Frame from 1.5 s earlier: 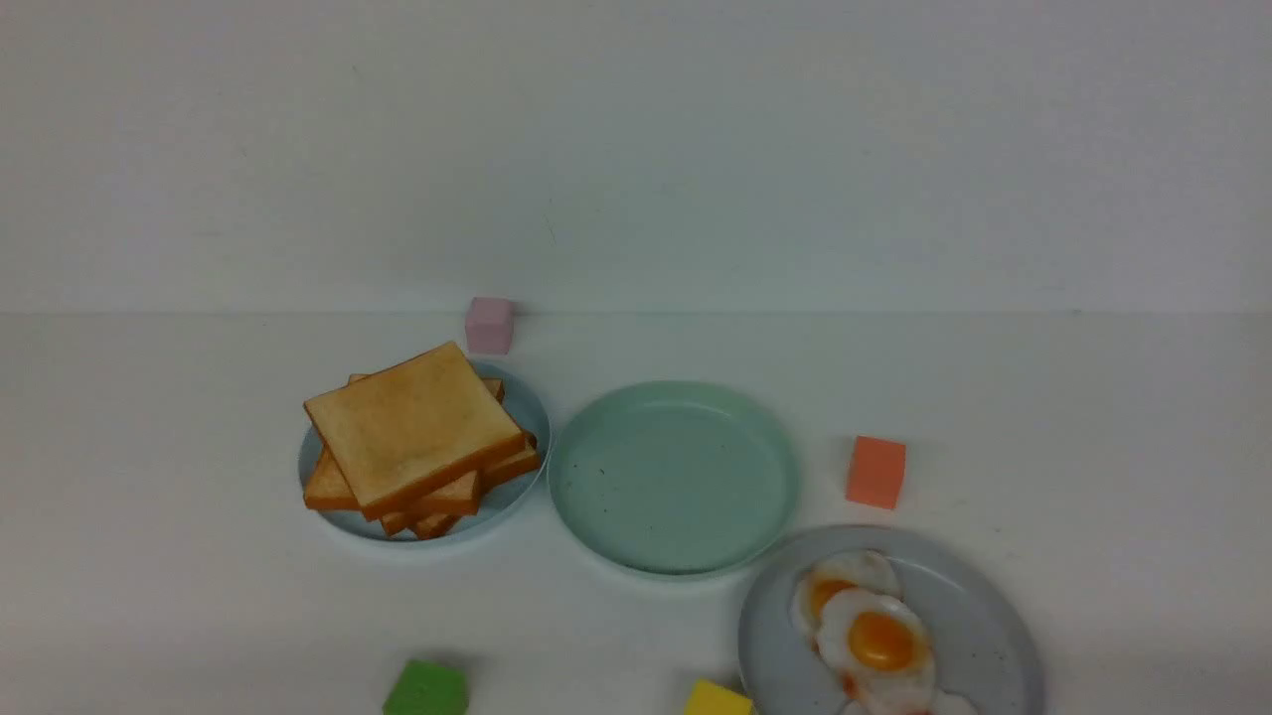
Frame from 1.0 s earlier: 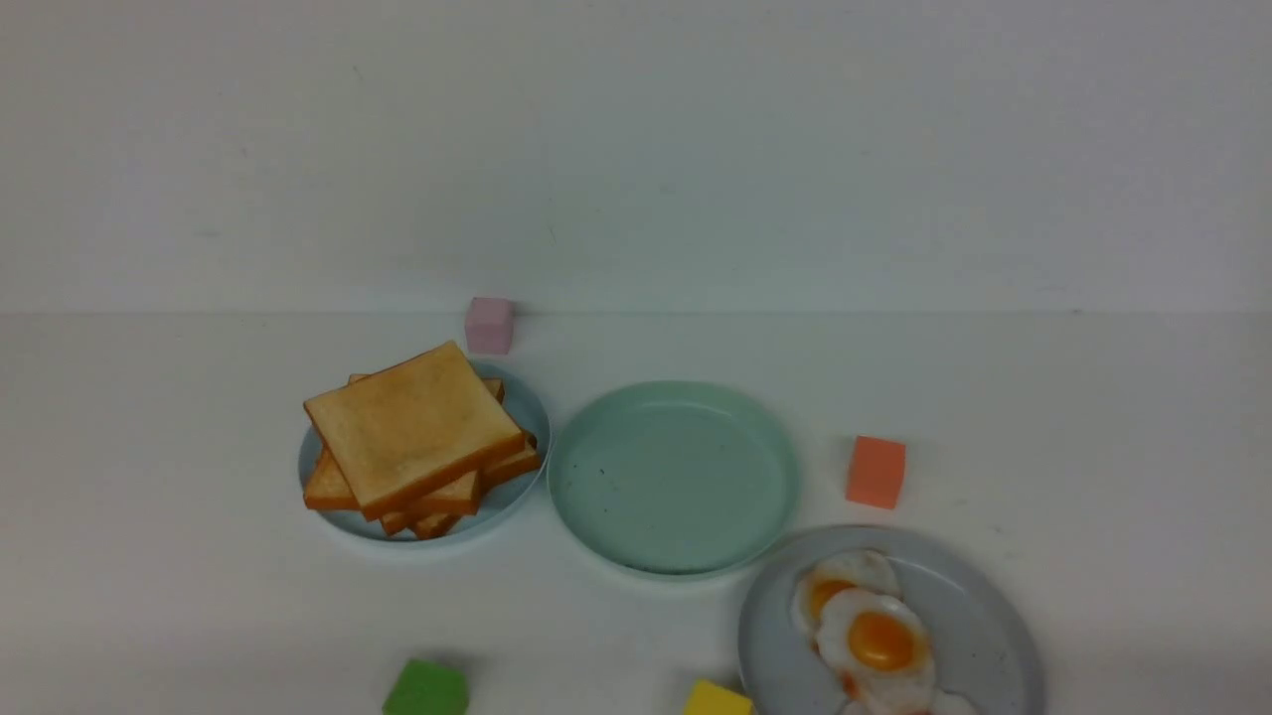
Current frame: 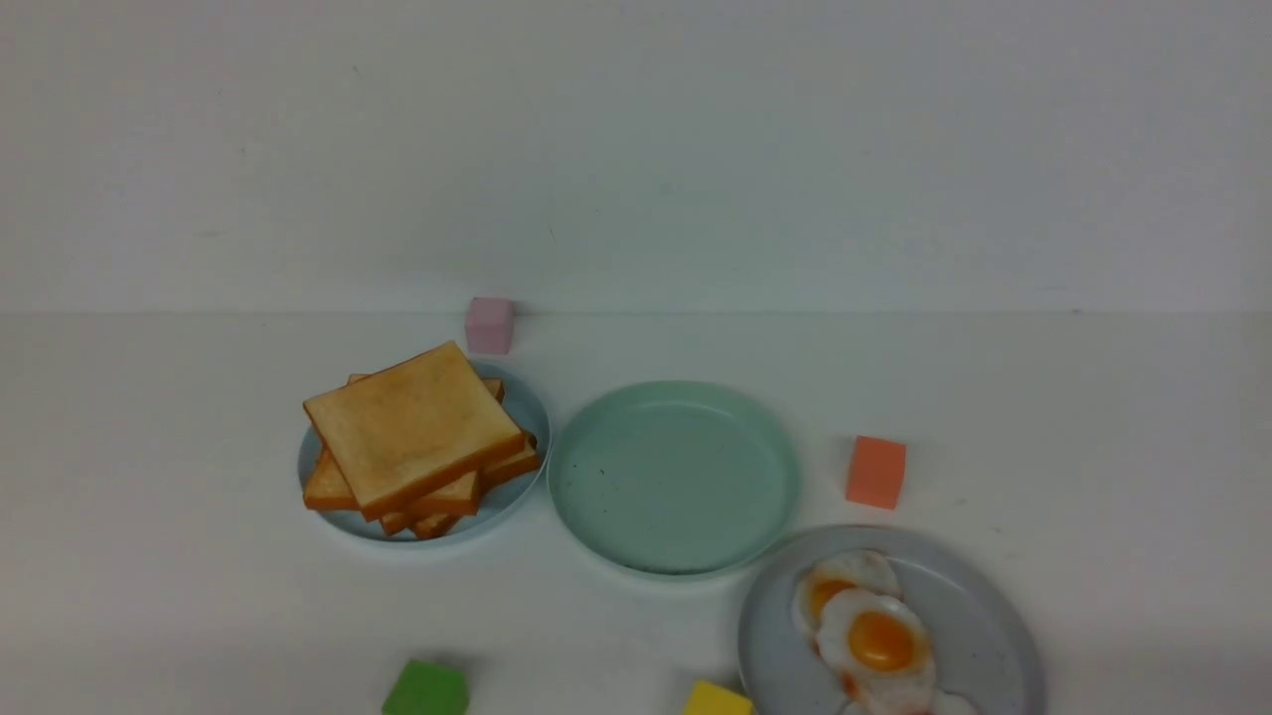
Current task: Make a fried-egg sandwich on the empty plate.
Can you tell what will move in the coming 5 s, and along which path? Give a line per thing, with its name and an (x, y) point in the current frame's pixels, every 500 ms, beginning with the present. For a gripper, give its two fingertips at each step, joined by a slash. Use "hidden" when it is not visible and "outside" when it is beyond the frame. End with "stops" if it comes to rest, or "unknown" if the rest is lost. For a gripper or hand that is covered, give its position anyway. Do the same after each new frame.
toast slice: (415, 427) (415, 427) (415, 427) (415, 427) (415, 427) (415, 427) (415, 427) (415, 427) (466, 414) (619, 375) (688, 403)
robot's left gripper: outside outside outside outside (191, 491)/(231, 453) (303, 494)/(349, 448) (328, 507)/(375, 457) (352, 494)/(378, 465) (364, 475)/(366, 473) (474, 421)/(476, 420) (617, 438)/(619, 437)
robot's right gripper: outside outside outside outside (1269, 478)/outside (1236, 479)/outside (1232, 491)/outside (1232, 494)/outside (1232, 498)/outside (1232, 502)/outside (1241, 558)/outside

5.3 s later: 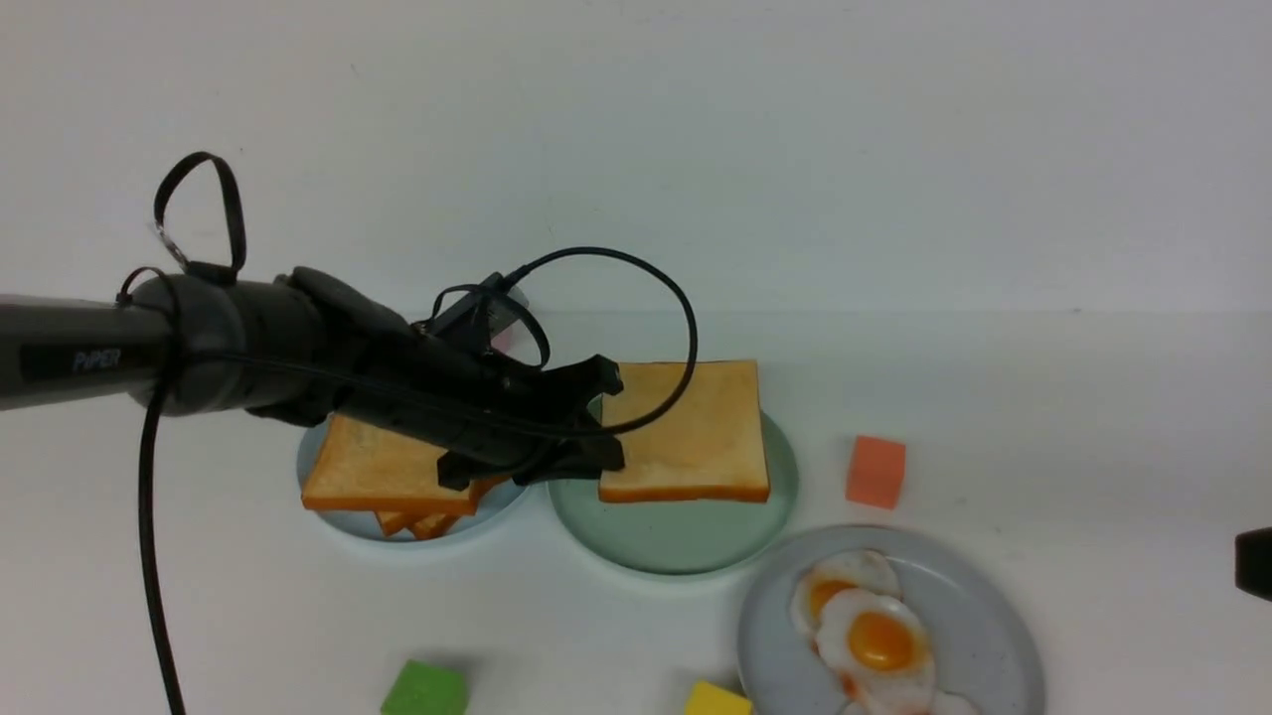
toast slice: (682, 431) (678, 481) stops
fried egg: (877, 649) (877, 649) (877, 649) (877, 649) (874, 649) (867, 649) (861, 648) (863, 622) (857, 526) (684, 433) (683, 452)
fried egg: (912, 709) (912, 709) (912, 709) (912, 709) (909, 709) (899, 710) (890, 711) (882, 711) stops
robot's left gripper: (612, 464)/(619, 460) (574, 466)/(625, 443) (546, 509)/(571, 523) (514, 640)/(514, 640) (541, 585)/(541, 585) (535, 601)/(535, 601) (535, 601)/(535, 601) (533, 601)/(535, 602) (481, 585)/(485, 587) (426, 546)/(431, 548) (420, 548)/(428, 551)
robot's right gripper: (1241, 560)/outside (1256, 545)/outside (1037, 531)/(1079, 533) (949, 605)/(983, 608) (916, 618)/(948, 622) (902, 629)/(933, 636) (886, 642)/(911, 649) (895, 647)/(897, 648) (899, 507)/(901, 507) (724, 408)/(727, 408) (704, 418)/(746, 414)

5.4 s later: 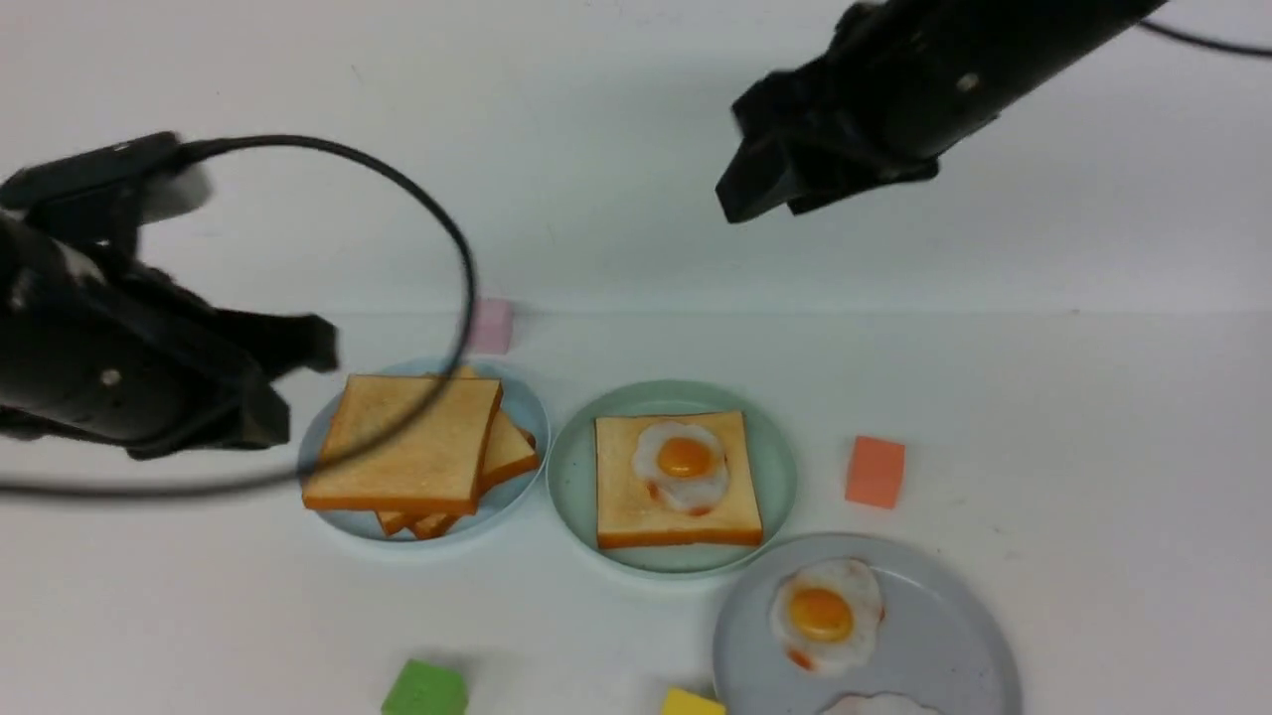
toast slice: (678, 481) (678, 481) (678, 481) (678, 481) (678, 481) (678, 481) (678, 481) (678, 481) (678, 481) (632, 517) (620, 526)
toast slice: (403, 443) (403, 443) (404, 442) (402, 433) (438, 399) (654, 413) (663, 435) (674, 439) (681, 446) (642, 481) (632, 489)
green plate: (674, 479) (674, 479) (674, 479) (674, 479) (674, 479) (674, 479) (674, 479) (674, 479) (674, 479) (634, 509) (624, 516)
light blue plate: (423, 453) (423, 453) (424, 453) (426, 453) (423, 453) (423, 453) (423, 453) (422, 453) (420, 453) (396, 451) (390, 451)
toast slice: (433, 447) (433, 447) (433, 447) (433, 447) (433, 447) (433, 447) (433, 447) (433, 447) (432, 447) (406, 445) (400, 445)
toast slice: (425, 457) (425, 457) (425, 457) (425, 457) (425, 457) (425, 457) (425, 457) (425, 457) (424, 457) (398, 455) (392, 455)
robot's left gripper: (272, 426)/(281, 424) (263, 485)/(311, 447) (321, 487)/(364, 446) (343, 479)/(356, 466) (322, 381)/(335, 370) (594, 440)/(606, 429) (604, 454)/(616, 443) (616, 458)/(632, 443) (601, 479)/(635, 452) (484, 458)/(526, 446) (317, 338)/(318, 337)
robot's right gripper: (732, 200)/(788, 193) (669, 539)/(707, 505) (656, 592)/(693, 553) (657, 588)/(694, 549) (706, 551)/(745, 511) (865, 480)/(916, 459) (887, 475)/(937, 452) (889, 474)/(940, 451) (891, 476)/(941, 453) (897, 472)/(948, 449) (935, 470)/(955, 460)

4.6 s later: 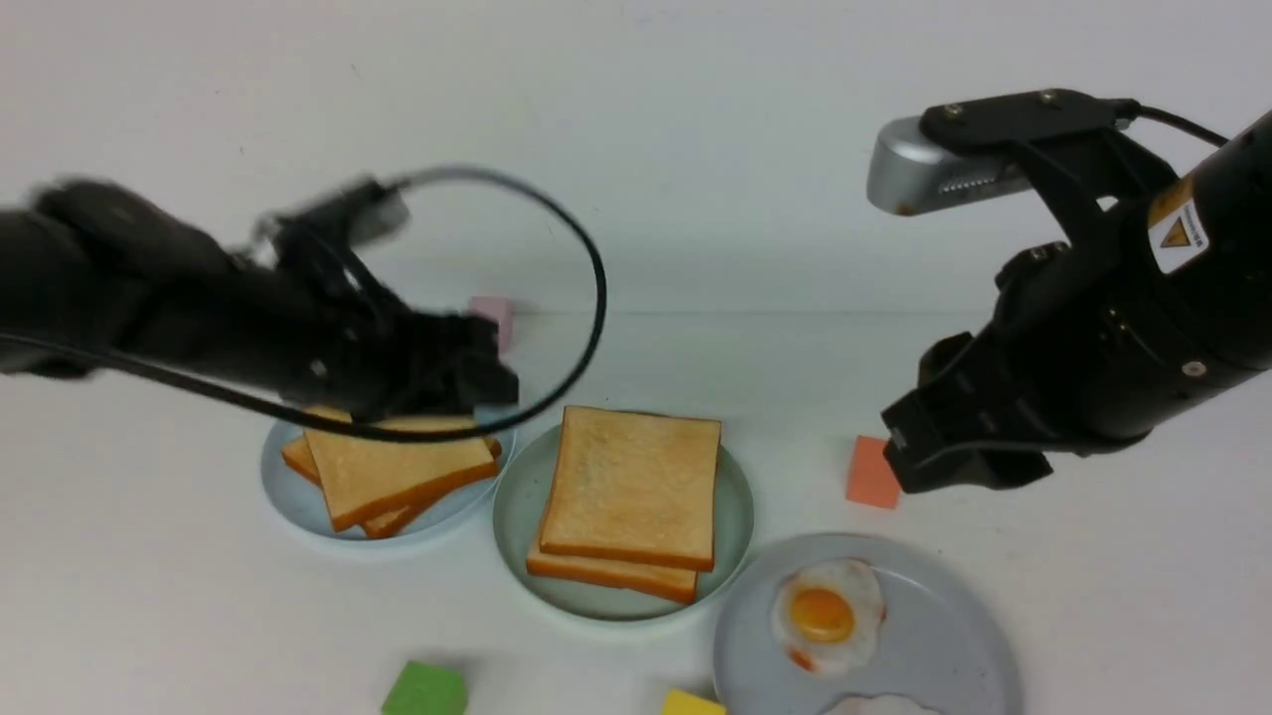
robot's left gripper: (477, 402)/(516, 392) (209, 384)/(209, 384) (2, 667)/(2, 667) (46, 666)/(46, 666) outside outside stops
robot's right gripper: (899, 467)/(950, 444) (960, 490)/(961, 489) (1114, 637)/(1115, 636) (1122, 662)/(1124, 660) (1121, 663)/(1125, 660) (1120, 664)/(1125, 659) (1119, 665)/(1126, 658) outside outside stops

